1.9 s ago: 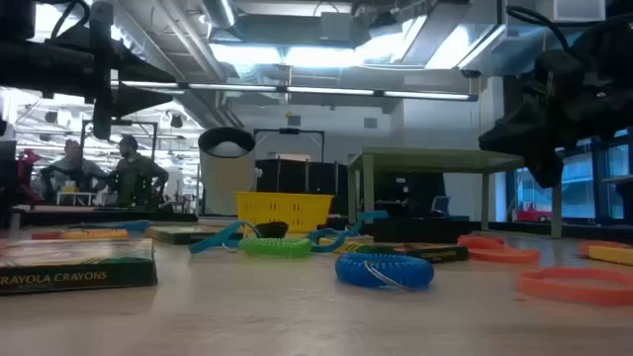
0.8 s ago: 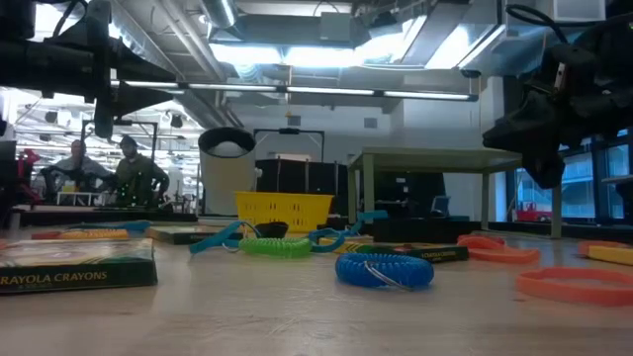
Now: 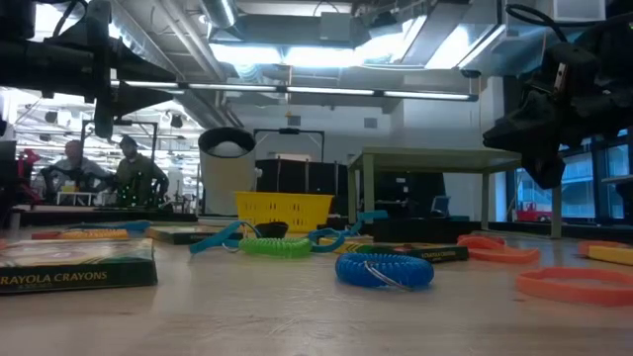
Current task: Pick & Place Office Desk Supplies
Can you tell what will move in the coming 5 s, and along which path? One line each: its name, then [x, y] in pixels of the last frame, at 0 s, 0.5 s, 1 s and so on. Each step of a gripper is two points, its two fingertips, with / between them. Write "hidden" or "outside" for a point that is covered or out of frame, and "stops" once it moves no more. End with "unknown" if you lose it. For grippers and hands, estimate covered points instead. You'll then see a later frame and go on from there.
robot's left gripper: [170, 102]/[174, 86] [170, 102]/[174, 86] [170, 102]/[174, 86] [170, 101]/[174, 85] [171, 101]/[174, 84] [178, 58]/[179, 38] [189, 82]/[191, 65] [193, 91]/[194, 77] stops
robot's right gripper: [483, 138]/[482, 143] [483, 138]/[483, 143] [483, 138]/[483, 143] [483, 138]/[483, 143] [483, 138]/[483, 143] [509, 96]/[508, 101] [569, 167]/[566, 170] [626, 206]/[618, 207] [604, 220]/[585, 223] [604, 248]/[585, 244] [590, 261]/[586, 259]

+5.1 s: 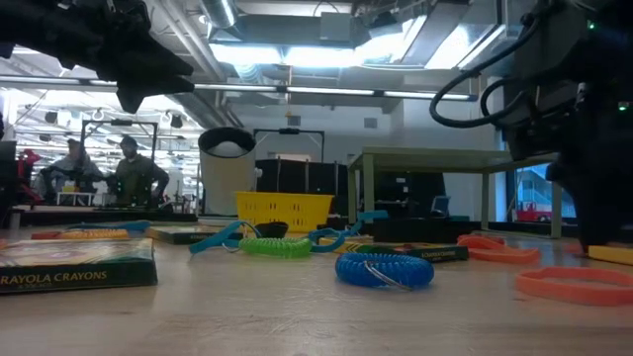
orange wristband: [594, 249] [582, 231] [610, 148] hidden hidden hidden hidden hidden hidden hidden hidden
robot's right gripper: [587, 260]/[586, 260] [563, 218]/[563, 218] outside outside outside outside outside outside outside outside outside

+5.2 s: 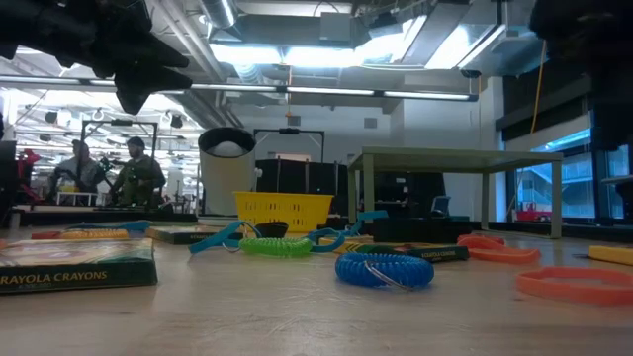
yellow and green crayon box: [627, 256] [627, 256] [627, 256] [627, 256] [629, 256] [630, 255] [628, 253] [626, 246] [600, 203] [519, 143] [452, 98]
robot's left gripper: [191, 84]/[189, 67] [191, 84]/[189, 67] [191, 83]/[189, 66] [190, 83]/[188, 65] [190, 83]/[188, 65] [190, 82]/[188, 64] [190, 82]/[187, 63] [189, 82]/[186, 63] [190, 82]/[188, 63] [218, 62]/[216, 37] [259, 72]/[262, 43]
robot's right gripper: [603, 153]/outside outside [612, 239]/outside [620, 263]/outside [627, 275]/outside [630, 276]/outside [628, 270]/outside [631, 260]/outside [566, 204]/outside [460, 123]/[505, 160] [402, 69]/[431, 118]

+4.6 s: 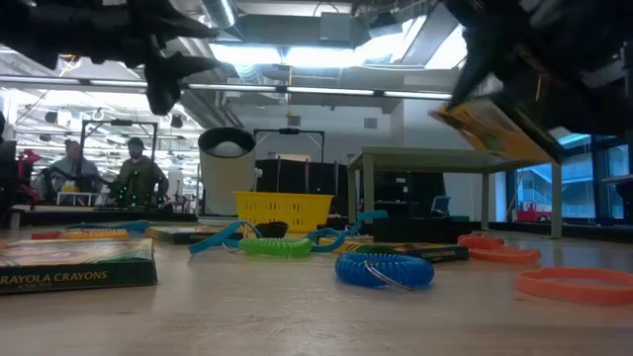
yellow and green crayon box: [497, 132] [440, 90] [438, 94] [421, 69] [406, 60] [395, 67] [389, 61] [392, 54] [394, 46] [391, 48] [373, 45]
robot's left gripper: [224, 66]/[222, 41] [274, 69]/[278, 40] [343, 36]/[349, 4] [350, 63]/[359, 34] [357, 63]/[365, 35] [364, 53]/[371, 31] [364, 48]/[368, 37] [365, 41]/[365, 40] [364, 37]/[364, 36] [361, 45]/[361, 45] [344, 60]/[344, 60]
robot's right gripper: [442, 109]/[484, 150] [400, 66]/[427, 116] [404, 63]/[416, 114] [388, 25]/[396, 83] [378, 31]/[389, 80] [362, 38]/[374, 87] [359, 26]/[370, 78] [359, 19]/[371, 77] [356, 12]/[371, 77] [353, 20]/[370, 83] [355, 13]/[374, 81]

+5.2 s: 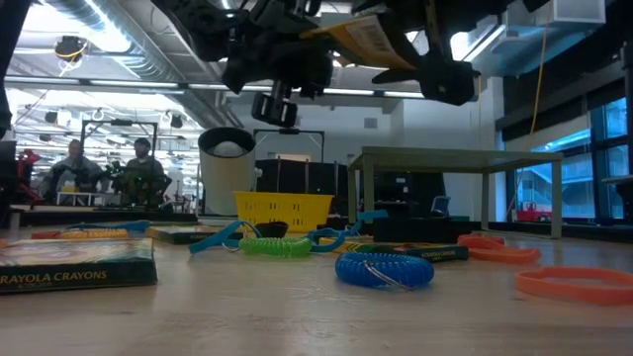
yellow and green crayon box: [364, 44] [335, 77] [326, 103] [306, 137] [290, 166] [293, 173] [297, 176] stops
robot's left gripper: [328, 58]/[328, 58] [299, 97]/[299, 97] [292, 99]/[292, 98] [275, 125]/[275, 125] [264, 150]/[264, 150] [271, 154]/[271, 154] [278, 156]/[278, 156] stops
robot's right gripper: [356, 11]/[375, 80] [354, 13]/[374, 81] [349, 14]/[370, 80] [349, 14]/[371, 80] [349, 14]/[371, 80] [342, 4]/[362, 71] [341, 3]/[362, 70] outside/[353, 58] stops

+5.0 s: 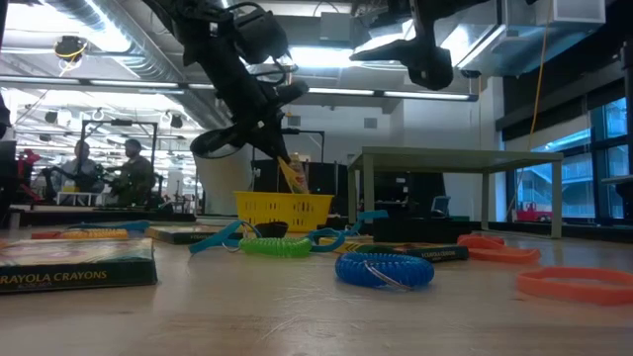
yellow and green crayon box: [296, 180] [282, 186] [277, 191] [275, 201] [278, 216] stops
robot's left gripper: [277, 161]/[278, 161] [263, 170]/[273, 166] [250, 178]/[267, 170] [243, 176]/[260, 166] [228, 166]/[243, 158] [192, 157]/[200, 146] [179, 188]/[188, 184] [172, 208]/[180, 205] [181, 211]/[189, 208] [178, 222]/[185, 220] [178, 230]/[184, 227]
robot's right gripper: outside/[350, 59] outside/[347, 54] outside/[345, 52] outside/[344, 51] outside/[344, 50] outside/[345, 52] outside/[345, 51] outside/[343, 48] outside/[342, 44] outside/[339, 36] outside/[337, 31]

